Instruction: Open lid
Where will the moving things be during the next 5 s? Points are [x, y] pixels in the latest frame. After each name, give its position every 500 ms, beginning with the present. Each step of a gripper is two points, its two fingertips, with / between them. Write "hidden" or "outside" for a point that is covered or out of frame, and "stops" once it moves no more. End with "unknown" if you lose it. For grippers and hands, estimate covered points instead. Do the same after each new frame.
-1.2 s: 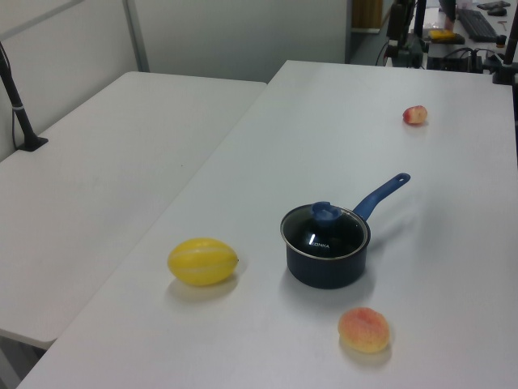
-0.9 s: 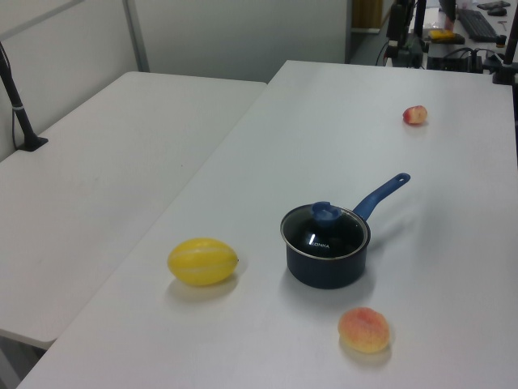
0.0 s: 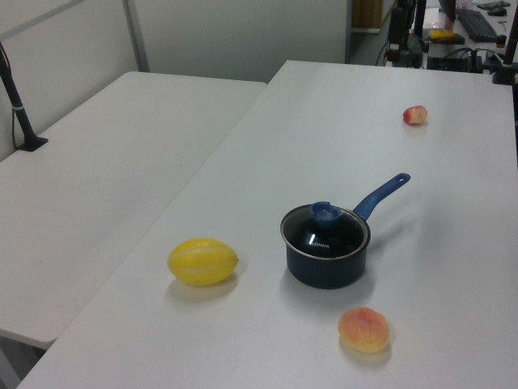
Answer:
glass lid with blue knob: [325, 231] [325, 231] [325, 231] [325, 231] [325, 231] [325, 231] [325, 231] [325, 231] [326, 217] [340, 168] [376, 118]
gripper: [400, 50]/[392, 62] [399, 73]/[382, 86] [367, 127]/[347, 141] [342, 170]/[320, 187] [336, 192]/[315, 211] [334, 200]/[313, 220] [334, 205]/[315, 226] [330, 211]/[318, 226] [329, 204]/[316, 219] [345, 148]/[336, 162] [377, 90]/[375, 102]

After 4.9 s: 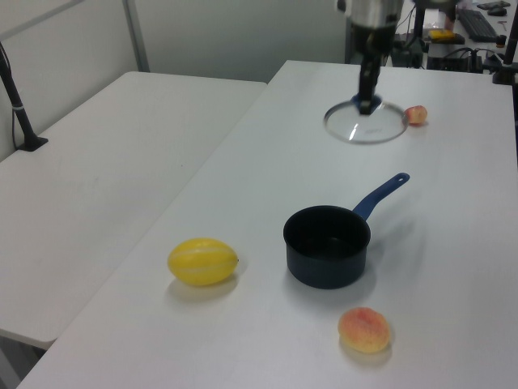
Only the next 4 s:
glass lid with blue knob: [366, 121] [409, 110] [437, 123] [425, 159] [418, 178] stops
gripper: [367, 103]/[363, 116] [407, 80]/[409, 91] [435, 110]/[438, 119] [425, 143]/[427, 154] [418, 162]/[419, 174] [418, 157]/[419, 174] [409, 117]/[406, 134] [414, 70]/[403, 84] [410, 51]/[395, 65]

